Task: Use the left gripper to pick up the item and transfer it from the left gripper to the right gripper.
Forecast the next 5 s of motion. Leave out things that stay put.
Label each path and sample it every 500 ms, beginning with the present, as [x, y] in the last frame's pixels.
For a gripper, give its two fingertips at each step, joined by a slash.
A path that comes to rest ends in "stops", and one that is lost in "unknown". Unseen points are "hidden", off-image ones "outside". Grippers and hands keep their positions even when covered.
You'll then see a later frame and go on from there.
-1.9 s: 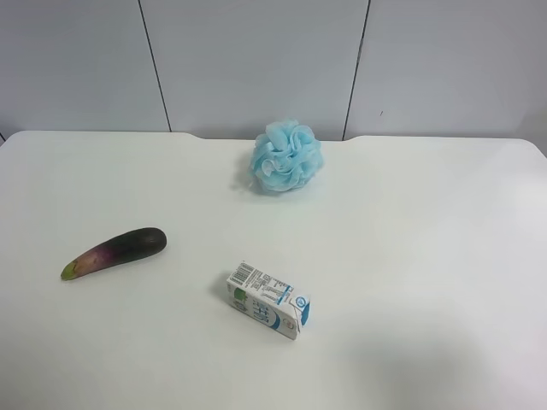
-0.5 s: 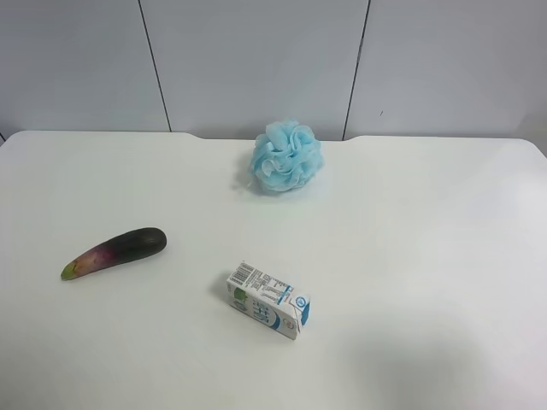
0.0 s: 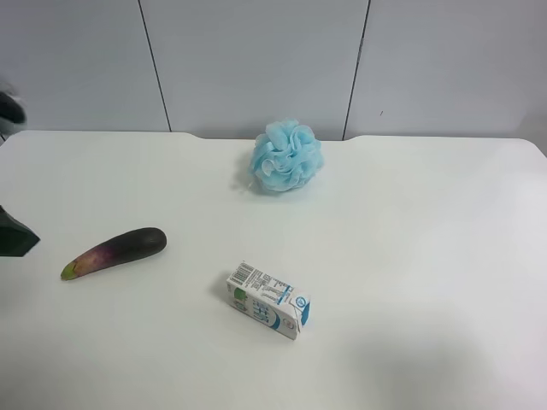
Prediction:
purple eggplant: [117, 251] [117, 251] [117, 251] [117, 251] [117, 251] [117, 251] [121, 240] [127, 222] [149, 208] [196, 195] [231, 188]
left gripper: [38, 240]/[19, 222] [82, 247]/[70, 225] [101, 264]/[89, 241] [108, 276]/[94, 252] [103, 285]/[88, 257] [102, 287]/[88, 259] [103, 273]/[91, 249] [105, 251]/[95, 233] [120, 234]/[114, 218] [163, 223]/[158, 203] [196, 219]/[190, 196]

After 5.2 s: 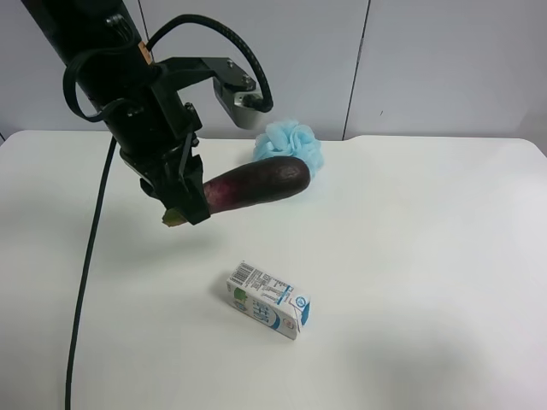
purple eggplant: [242, 187] [237, 192] [234, 197] [239, 192] [246, 186] [255, 182] [266, 182] [270, 182] stops
left gripper: [205, 219]/[199, 195] [199, 222]/[195, 198] [195, 225]/[192, 201] [197, 220]/[195, 195] [201, 214]/[200, 187] [206, 209]/[207, 181] [214, 210]/[218, 177] [219, 208]/[225, 172] [225, 213]/[238, 166] [233, 224]/[258, 151] [203, 198]/[223, 120]
right gripper: outside outside [477, 257]/[536, 184] [412, 254]/[461, 174] [334, 251]/[373, 162] [278, 245]/[308, 151] [269, 237]/[302, 146] [252, 227]/[282, 161] [256, 205]/[270, 169] stops

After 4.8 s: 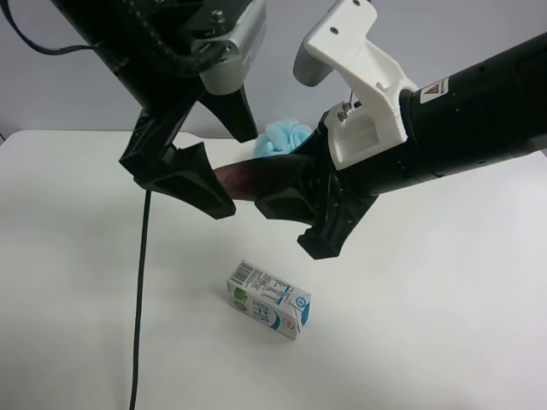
purple eggplant: [271, 179] [271, 180] [271, 180] [271, 181] [271, 181] [272, 181] [283, 181] [328, 182] [353, 193] [352, 219] [353, 245]
left gripper: [227, 215]/[250, 139] [148, 164]/[156, 87] [79, 132]/[58, 65] outside outside outside outside outside outside outside outside
right gripper: [256, 203]/[270, 167] [256, 203]/[270, 168] [256, 204]/[270, 168] [256, 205]/[270, 169] [256, 205]/[270, 169] [257, 205]/[271, 169] [269, 203]/[283, 169] [319, 200]/[329, 175] [347, 209]/[356, 189] [344, 235]/[356, 216] [345, 258]/[361, 240]

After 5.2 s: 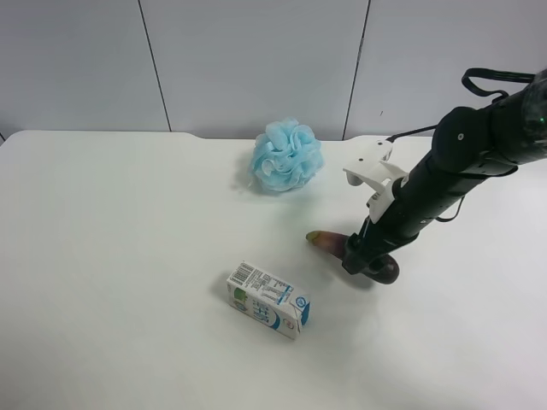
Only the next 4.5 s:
purple eggplant: [354, 255] [345, 267] stops
right gripper: [346, 267]/[363, 249] [348, 274]/[376, 265] [344, 252]/[374, 249] [408, 257]/[451, 231] [473, 261]/[529, 213] outside outside outside outside outside

